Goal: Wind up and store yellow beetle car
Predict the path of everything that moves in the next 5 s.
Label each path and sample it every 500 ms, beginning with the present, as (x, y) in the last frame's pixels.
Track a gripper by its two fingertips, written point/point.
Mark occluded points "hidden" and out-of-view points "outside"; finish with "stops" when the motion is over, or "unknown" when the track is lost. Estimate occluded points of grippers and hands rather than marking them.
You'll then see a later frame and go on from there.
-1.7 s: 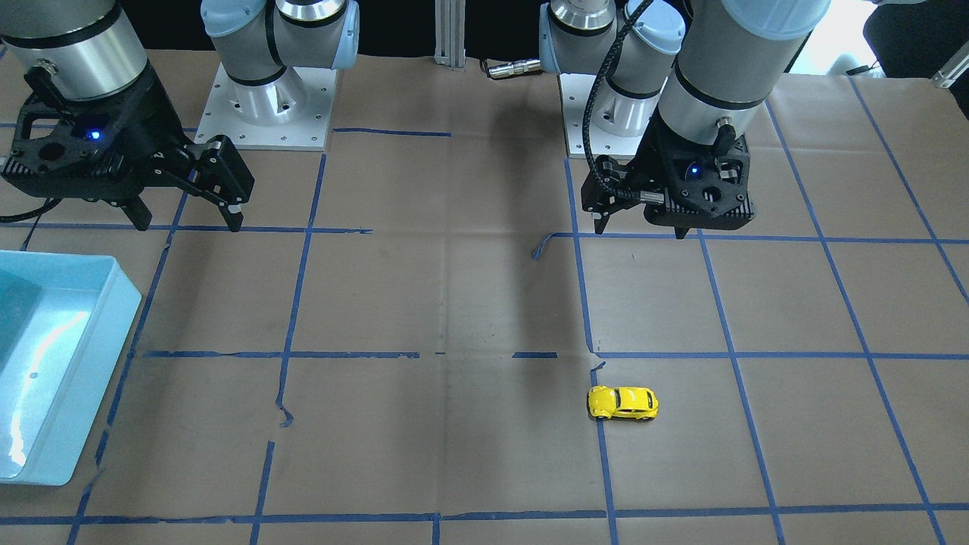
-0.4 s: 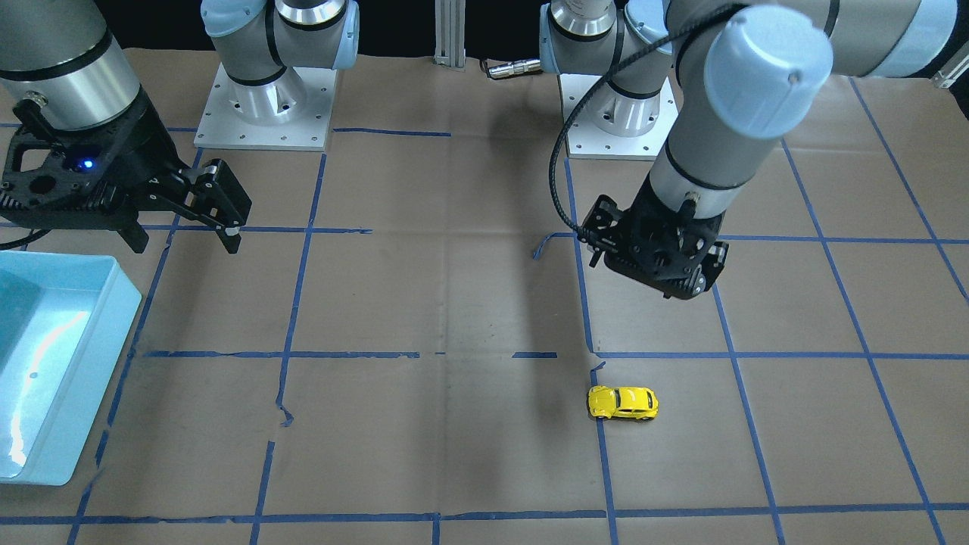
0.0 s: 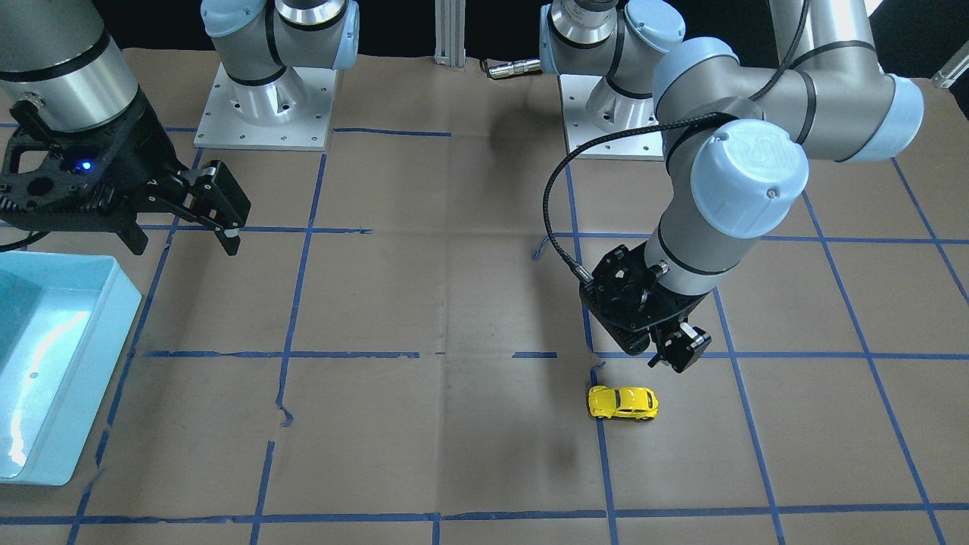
yellow toy car: (622, 403) (622, 403) (622, 403) (622, 403) (622, 403) (622, 403) (622, 403) (621, 402) (608, 400) stops
robot's left gripper: (651, 360)/(606, 308) (633, 409)/(619, 348) (628, 432)/(625, 372) (639, 434)/(634, 377) (640, 431)/(634, 378) (631, 428)/(625, 375) (630, 425)/(624, 377) (629, 414)/(626, 389) (609, 410)/(606, 384) stops
robot's right gripper: (233, 251)/(148, 250) (237, 263)/(154, 262) (239, 266)/(157, 265) (238, 268)/(156, 267) (237, 268)/(155, 267) (237, 268)/(155, 267) (237, 270)/(155, 269) (237, 275)/(155, 272) (239, 279)/(158, 276) (241, 286)/(161, 283) (240, 291)/(160, 288)

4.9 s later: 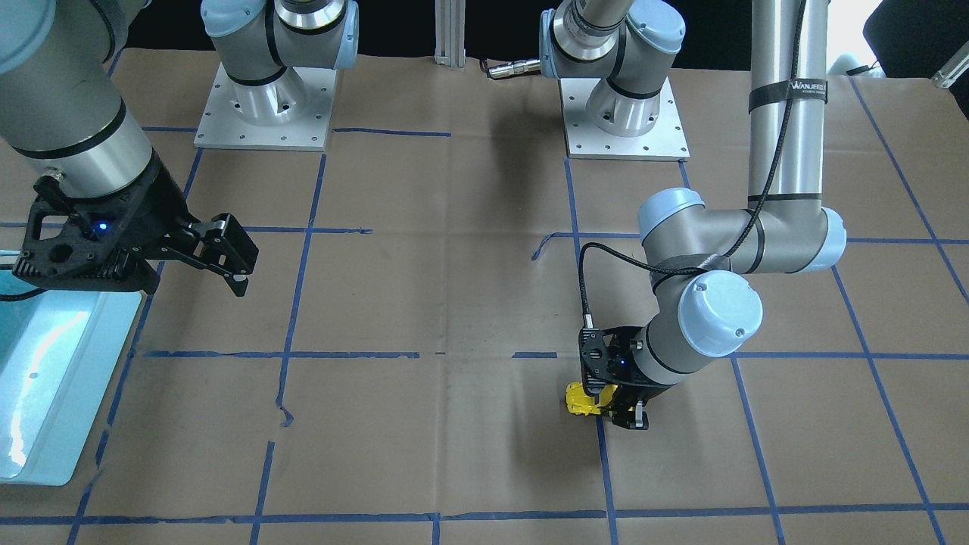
yellow toy car: (601, 400) (605, 402) (609, 404) (612, 405) (615, 405) (619, 406) (626, 407) (634, 407) (642, 407) (649, 407) (655, 407)
robot's left gripper: (605, 411)/(602, 386) (610, 413)/(607, 387) (615, 414)/(612, 389) (618, 415)/(614, 390) (620, 416)/(616, 391) (622, 417)/(618, 392) (630, 417)/(626, 392) (638, 418)/(634, 393) (651, 418)/(646, 393) (653, 418)/(649, 393) (661, 419)/(656, 394)

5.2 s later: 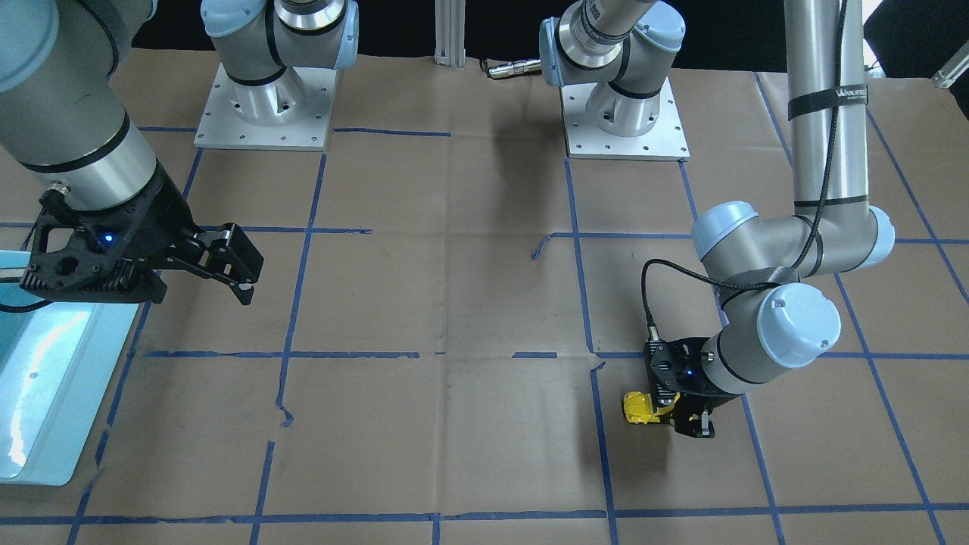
yellow toy car: (657, 407) (666, 407) (675, 407) (683, 407) (687, 407) (693, 407) (698, 407) (701, 407) stops
robot's left gripper: (664, 419)/(659, 394) (672, 419)/(667, 394) (684, 419)/(679, 394) (689, 419)/(684, 394) (695, 419)/(690, 395) (699, 419)/(694, 394) (703, 419)/(698, 394) (710, 418)/(703, 393) stops

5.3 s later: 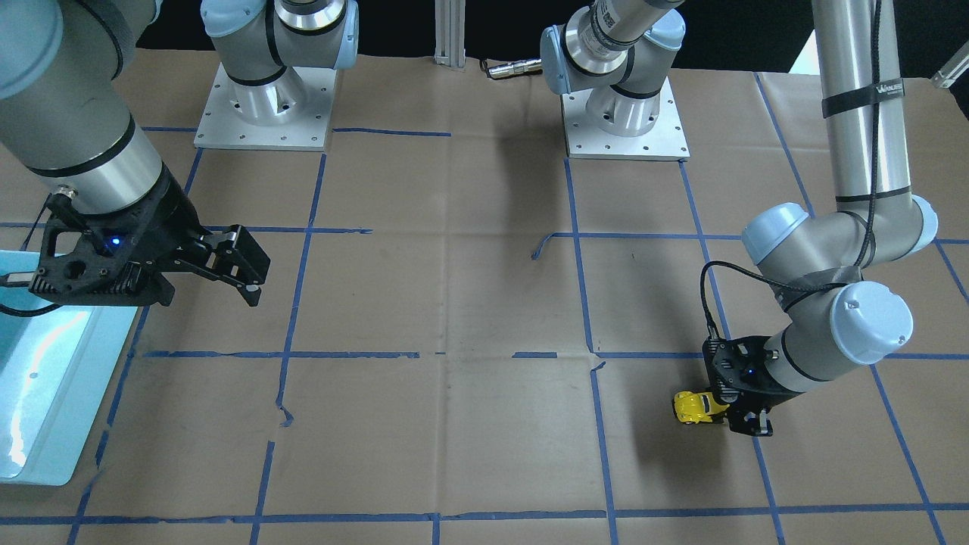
yellow toy car: (709, 407) (702, 405) (625, 404) (364, 403) (227, 406) (187, 411) (148, 416) stops
robot's left gripper: (716, 419)/(710, 394) (721, 418)/(715, 393) (730, 429)/(717, 379) (711, 393)/(677, 337) (710, 311)/(643, 286) (714, 225)/(641, 218) stops
robot's right gripper: (254, 299)/(175, 298) (256, 300)/(178, 299) (257, 302)/(180, 301) (257, 303)/(180, 302) (257, 304)/(180, 303) (256, 304)/(178, 304) (248, 301)/(167, 318) (232, 295)/(153, 334) (187, 305)/(123, 358) (154, 351)/(102, 406) (145, 384)/(100, 440)

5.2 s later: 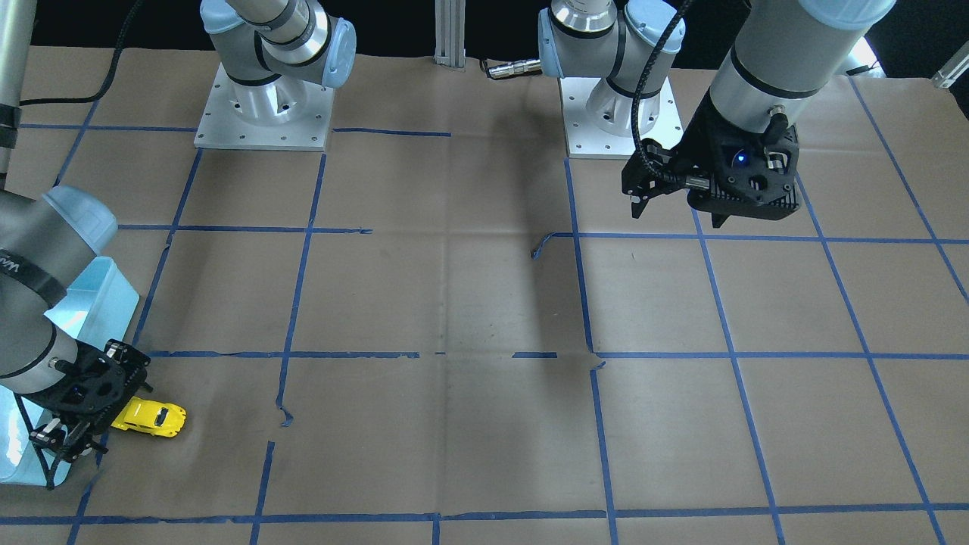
yellow toy car: (147, 416) (147, 416) (127, 410) (103, 402) (57, 383) (3, 359) (18, 357) (26, 359) (34, 361) stops
robot's right gripper: (146, 390)/(103, 445) (158, 392)/(120, 445) (147, 408)/(126, 434) (130, 391)/(104, 418) (55, 367)/(26, 397) outside (21, 341)/(3, 368) (45, 346)/(30, 373) (15, 310)/outside outside (37, 298)/outside

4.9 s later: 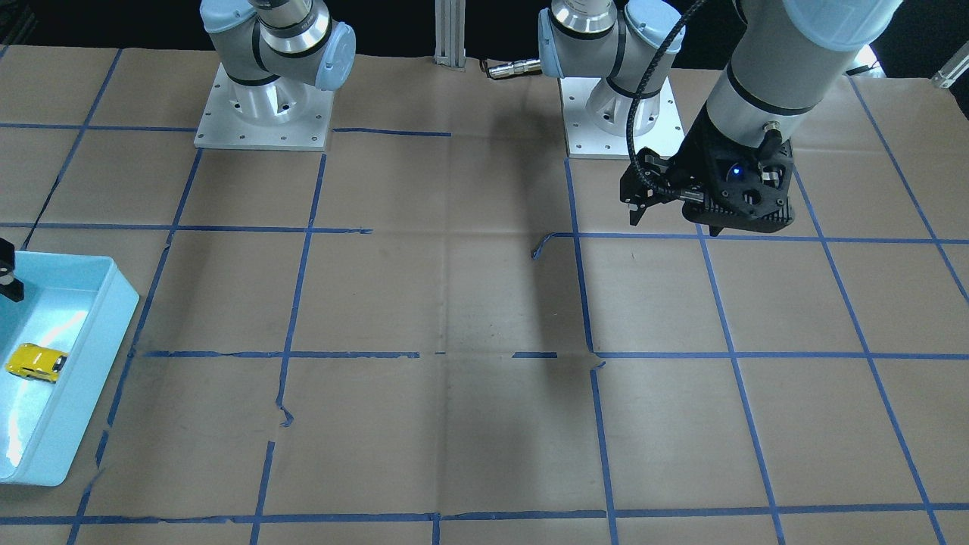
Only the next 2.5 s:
robot's right gripper: (16, 294)/outside (124, 289)/(33, 289) (262, 255)/(183, 251) (279, 223)/(203, 219) (270, 219)/(192, 216) (268, 217)/(190, 213)

